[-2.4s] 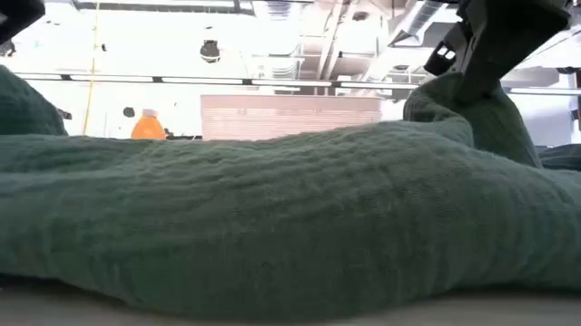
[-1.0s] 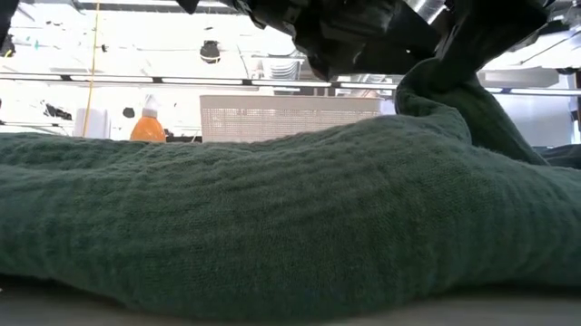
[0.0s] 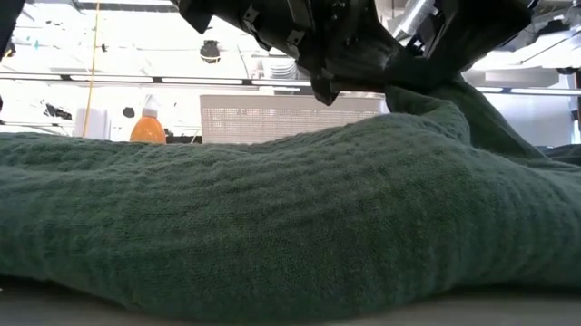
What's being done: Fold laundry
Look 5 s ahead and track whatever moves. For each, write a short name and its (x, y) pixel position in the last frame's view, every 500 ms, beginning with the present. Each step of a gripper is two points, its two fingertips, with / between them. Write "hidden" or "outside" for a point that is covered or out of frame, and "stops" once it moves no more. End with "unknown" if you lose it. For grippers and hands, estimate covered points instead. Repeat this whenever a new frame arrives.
green shirt: (295, 210) (327, 179) (261, 164) (227, 172) (227, 170) (227, 168) (218, 169) (207, 172) (245, 147) (288, 125) (239, 147)
robot's left gripper: (430, 82)/(431, 80) outside outside outside outside outside outside outside outside outside outside
robot's right gripper: (422, 82)/(415, 88) (418, 9)/(413, 17) (493, 46)/(474, 56) (579, 1)/(519, 49) outside/(533, 22) outside (525, 143)/(525, 165) (494, 165)/(494, 166) outside outside (452, 113)/(450, 114)

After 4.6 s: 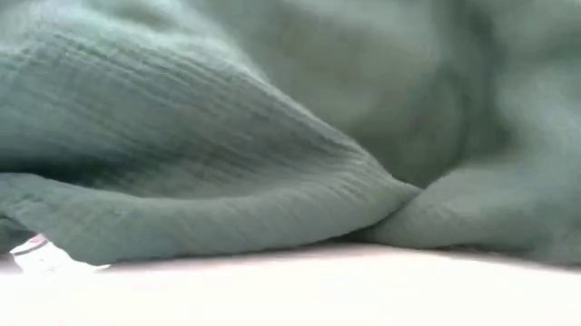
green shirt: (290, 129) (226, 152) (195, 163) (212, 164) (229, 165) (261, 156) (266, 155) (275, 144) (393, 128) (393, 147) (303, 154)
robot's right gripper: outside (459, 118)/(455, 120) (444, 132)/(434, 138) (388, 196)/(383, 192) (387, 189)/(386, 189) (401, 7)/(400, 8) (401, 52)/(400, 53) (541, 7)/(537, 9) outside (430, 27)/(430, 28) (437, 2)/(436, 3)

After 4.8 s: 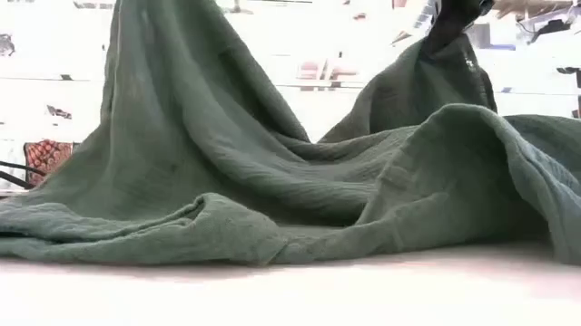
green shirt: (290, 168) (322, 134) (335, 135) (323, 191) (314, 221) (309, 235) (312, 232) (313, 231) (313, 231) (306, 236) (304, 237)
robot's left gripper: outside outside outside (112, 41)/(112, 41) (62, 175)/(62, 175) (50, 186)/(50, 186) (50, 178)/(43, 184) (93, 106)/(91, 105) (44, 135)/outside outside outside
robot's right gripper: (422, 52)/(422, 52) outside outside (409, 78)/(409, 78) (456, 120)/(455, 121) (497, 217)/(491, 218) (528, 156)/(511, 165) (489, 37)/(458, 78) (504, 91)/(450, 134) (521, 92)/(457, 140) outside

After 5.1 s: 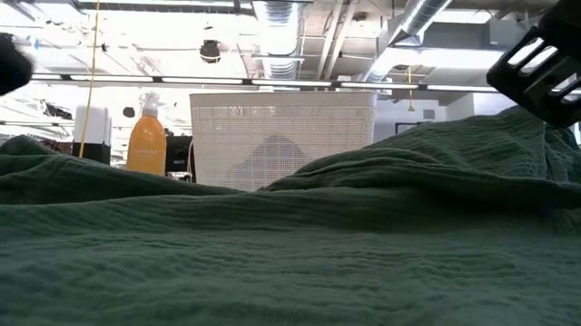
robot's left gripper: outside outside (173, 161)/(166, 165) (169, 205)/(161, 210) (158, 215)/(157, 216) (168, 192)/(168, 192) (168, 134)/(168, 134) (106, 74)/(106, 74) outside outside (60, 113)/(46, 116)
robot's right gripper: outside outside/(553, 19) (522, 68)/(481, 97) (507, 137)/(471, 149) (538, 130)/(491, 144) (540, 197)/(503, 191) (508, 183)/(505, 182) (542, 160)/(538, 161) outside outside outside

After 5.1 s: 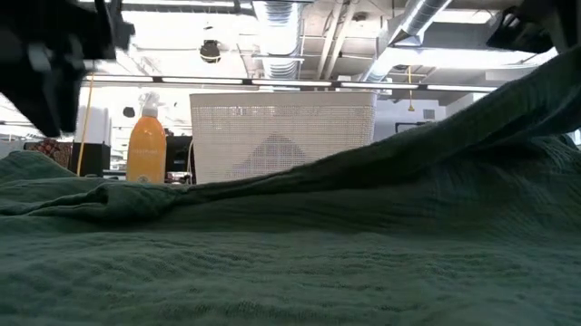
green shirt: (313, 231) (313, 235) (309, 243) (313, 243) (313, 243) (313, 243) (313, 243) (313, 243) (313, 243) (308, 213) (308, 181)
robot's left gripper: (68, 133)/(56, 137) (45, 211)/(35, 219) (79, 202)/(75, 210) (119, 164)/(116, 171) (42, 56)/(19, 41) outside outside outside outside outside outside
robot's right gripper: outside (517, 95)/(489, 106) (464, 156)/(455, 155) (443, 87)/(434, 95) outside outside outside outside outside outside outside

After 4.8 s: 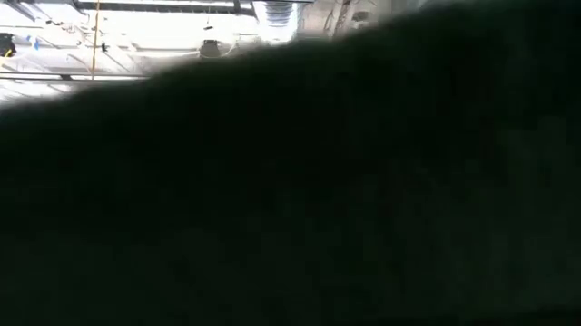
green shirt: (304, 190) (313, 168) (322, 181) (328, 187) (335, 193) (336, 195) (336, 195) (331, 192) (309, 177) (286, 161) (268, 166)
robot's left gripper: outside (33, 63)/(33, 63) (103, 123)/(103, 123) (100, 145)/(97, 147) (106, 126)/(93, 135) (194, 90)/(187, 91) (228, 84)/(221, 81) (229, 96)/(223, 93) (248, 158)/(242, 160) (317, 205)/(317, 206) (434, 171)/(440, 166)
robot's right gripper: outside (554, 42)/(553, 43) (478, 98)/(478, 98) (468, 118)/(467, 115) (465, 103)/(466, 94) (525, 26)/(528, 49) outside (554, 215)/outside (579, 185)/outside outside outside

